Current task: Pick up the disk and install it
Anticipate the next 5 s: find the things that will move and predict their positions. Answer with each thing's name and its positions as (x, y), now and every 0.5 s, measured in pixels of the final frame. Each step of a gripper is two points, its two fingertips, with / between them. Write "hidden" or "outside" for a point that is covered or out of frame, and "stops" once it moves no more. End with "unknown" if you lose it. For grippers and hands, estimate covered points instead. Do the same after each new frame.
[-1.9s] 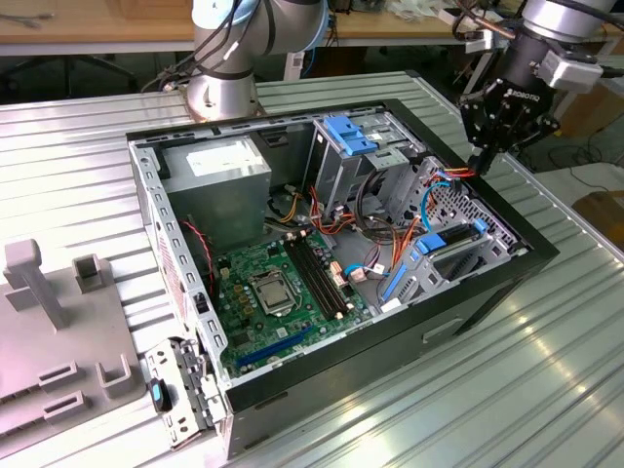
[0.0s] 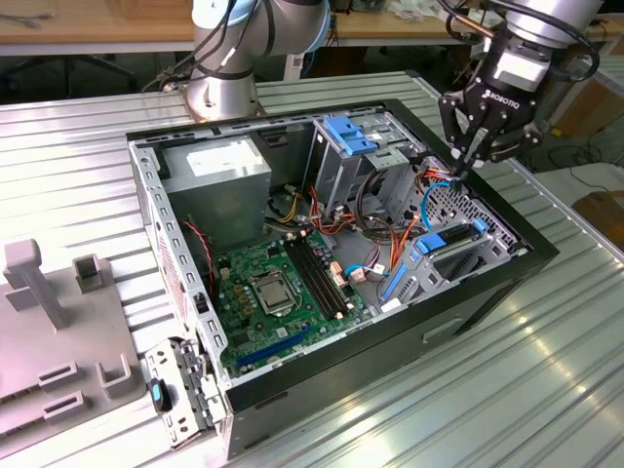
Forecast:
gripper: (457, 171)/(462, 173) (463, 177)/(467, 179) (461, 178)/(465, 180) (460, 178)/(464, 180) (462, 181)/(467, 184) (466, 185)/(470, 188) stops

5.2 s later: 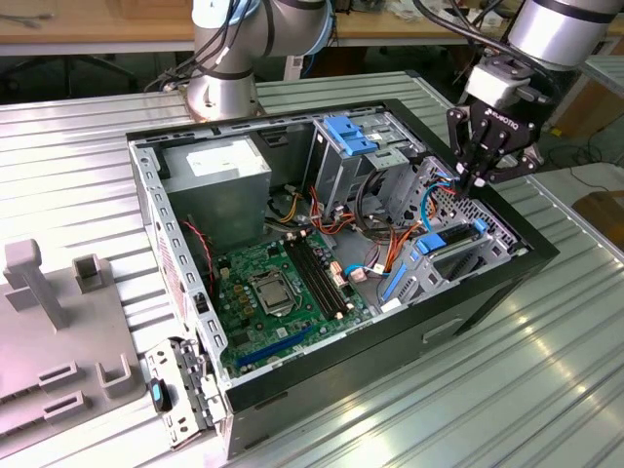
gripper: (464, 187)/(467, 190) (465, 190)/(469, 193) (465, 193)/(469, 196) (465, 194)/(468, 197) (467, 200)/(471, 203) (470, 205)/(473, 208) (469, 209)/(472, 212) stops

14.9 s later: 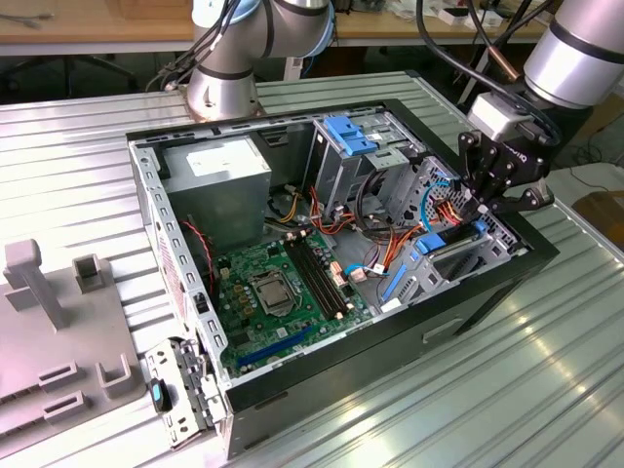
gripper: (470, 212)/(470, 212) (470, 212)/(470, 212) (470, 211)/(470, 212) (470, 210)/(470, 211) (474, 205)/(474, 205) (479, 197)/(479, 197) (475, 177)/(475, 177) (461, 168)/(461, 168) (462, 170)/(462, 170) (461, 171)/(465, 174) (460, 174)/(469, 181)

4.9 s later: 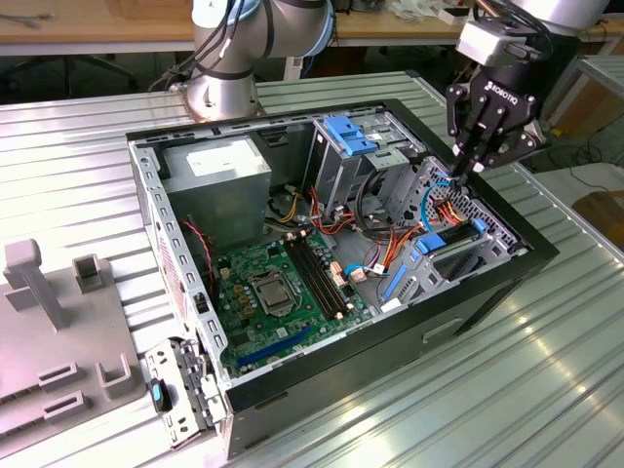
gripper: (460, 174)/(468, 181) (456, 172)/(465, 179) (455, 172)/(464, 179) (456, 177)/(464, 184) (457, 183)/(465, 189) (461, 189)/(465, 192) (461, 189)/(465, 192) (460, 189)/(463, 192) (463, 193)/(466, 196) (465, 199)/(469, 203) (462, 204)/(466, 207)

